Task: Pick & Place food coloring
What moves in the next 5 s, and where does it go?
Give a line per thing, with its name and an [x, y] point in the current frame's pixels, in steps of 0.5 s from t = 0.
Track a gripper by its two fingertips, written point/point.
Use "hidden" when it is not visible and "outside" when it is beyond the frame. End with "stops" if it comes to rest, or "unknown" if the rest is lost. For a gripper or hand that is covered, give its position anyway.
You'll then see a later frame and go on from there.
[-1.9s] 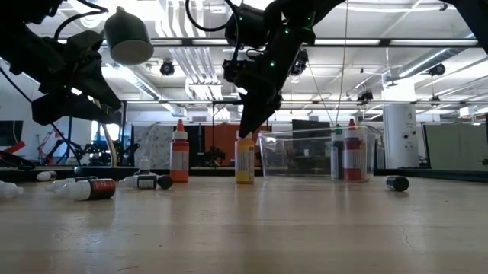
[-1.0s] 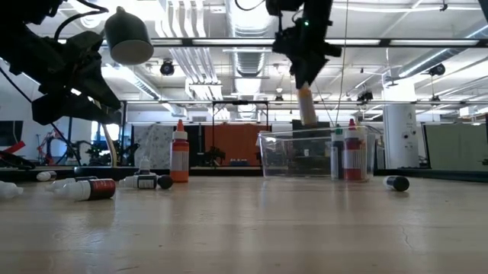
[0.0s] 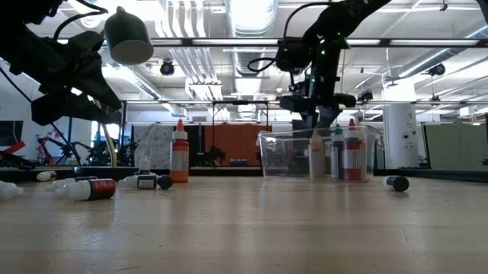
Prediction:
orange food coloring bottle: [179, 154] [179, 154] [179, 154] [179, 154] [179, 154] [182, 151] [205, 129] [271, 96] [282, 132] [278, 149] [278, 151]
robot's left gripper: [113, 118]/[121, 105] [113, 118]/[121, 105] [118, 112]/[125, 100] [153, 114]/[156, 110] [174, 127]/[177, 126] [187, 141]/[190, 141] [211, 104]/[213, 103] [280, 85]/[283, 83] [284, 123]/[288, 122] [281, 141]/[286, 140] [272, 129]/[279, 128]
robot's right gripper: [309, 138]/[319, 136] [300, 115]/[311, 113] [214, 64]/[223, 68] [278, 52]/[285, 53] [303, 53]/[311, 54] [305, 60]/[313, 60] [307, 59]/[315, 58] [346, 50]/[355, 51] [356, 62]/[364, 63] [358, 68]/[367, 68] [357, 70]/[367, 70]

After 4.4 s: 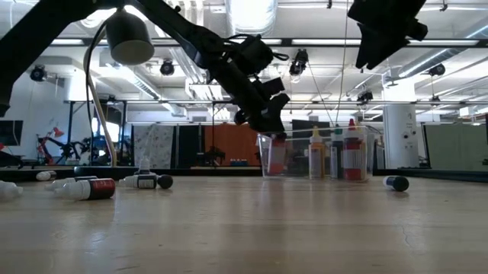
small blue-label bottle: [396, 183] [396, 183] [396, 183] [390, 179] [358, 154] [326, 130] [318, 152] [324, 174] stops
robot's left gripper: [282, 141]/[286, 141] [273, 135]/[280, 134] [266, 57]/[272, 51] [219, 21]/[226, 15] [155, 66]/[160, 59] [105, 107]/[108, 100] [64, 131]/[64, 123] [89, 123]/[84, 115] [77, 130]/[74, 122] [42, 143]/[34, 140] [23, 153]/[12, 151]
robot's right gripper: [358, 67]/[367, 68] [355, 67]/[366, 68] [392, 102]/[409, 110] [387, 168]/[410, 172] [395, 194]/[409, 193] [310, 81]/[317, 84] [298, 97]/[311, 101] [284, 82]/[294, 89] [204, 112]/[216, 122] [163, 149]/[184, 159] [156, 178]/[181, 185]

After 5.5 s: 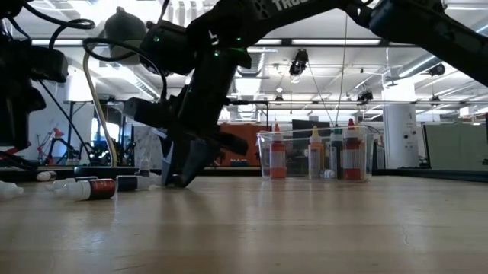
small red-label bottle: [175, 180] [181, 164] [277, 91] [307, 161] [300, 174] stops
robot's left gripper: [17, 141]/[5, 136] [19, 140]/[8, 134] [19, 139]/[11, 132] outside outside [4, 130]/[0, 118] [15, 129]/[13, 118] outside outside outside outside
robot's right gripper: [173, 199]/[188, 200] [175, 172]/[181, 172] [275, 88]/[278, 89] [318, 114]/[325, 112] [291, 48]/[297, 51] [348, 39]/[353, 51] [360, 27]/[355, 42] [377, 53]/[372, 67] [381, 82]/[376, 93] [381, 78]/[376, 90] [385, 50]/[379, 64]

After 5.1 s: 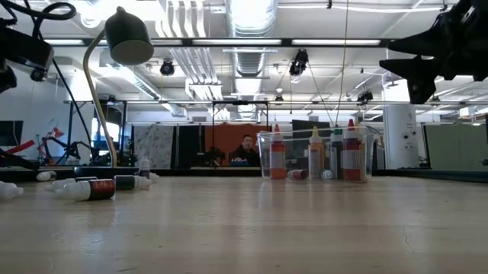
robot's left gripper: outside outside outside outside outside outside/[11, 108] [46, 128]/[56, 133] [48, 152]/[59, 160] [36, 165]/[37, 166] [44, 172]/[44, 172] [57, 169]/[57, 169]
robot's right gripper: [385, 49]/[379, 64] [383, 61]/[377, 74] [382, 39]/[376, 53] [391, 28]/[382, 38] [398, 30]/[388, 38] stops

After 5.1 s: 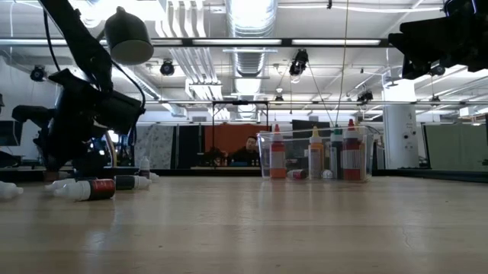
small dark-red bottle with white cap: [57, 176] hidden [69, 174] hidden hidden [67, 177] [64, 177] [64, 177] [63, 178] [153, 114] [266, 78]
gooseneck desk lamp: [114, 90] [114, 90] [114, 90] [114, 90] [122, 92] [130, 93] stops
robot's left gripper: [54, 171]/[54, 171] [59, 178]/[59, 178] [73, 160]/[73, 160] [65, 180]/[65, 180] [91, 182]/[91, 182] [91, 183]/[91, 183] [95, 157]/[100, 157] [63, 164]/[80, 165] [63, 182]/[77, 183] [158, 128]/[161, 126] [273, 75]/[276, 72]

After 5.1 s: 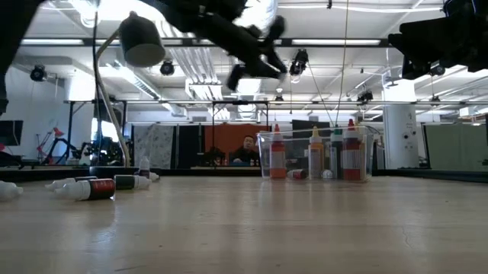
small dark-red bottle with white cap: [281, 74] [295, 147] [295, 172] stops
small dark bottle with white cap: [144, 170] [144, 170] [144, 170] [144, 170] [144, 170] [144, 170] [144, 170] [144, 170] [144, 170] [154, 169] [165, 167]
robot's left gripper: [286, 76]/[289, 73] [300, 118]/[307, 116] [301, 83]/[310, 80] [276, 100]/[286, 100] [239, 87]/[247, 90] [153, 117]/[161, 117] [129, 140]/[139, 134] [131, 151]/[137, 150] [142, 165]/[148, 165] [151, 168]/[152, 168] [169, 151]/[170, 150]

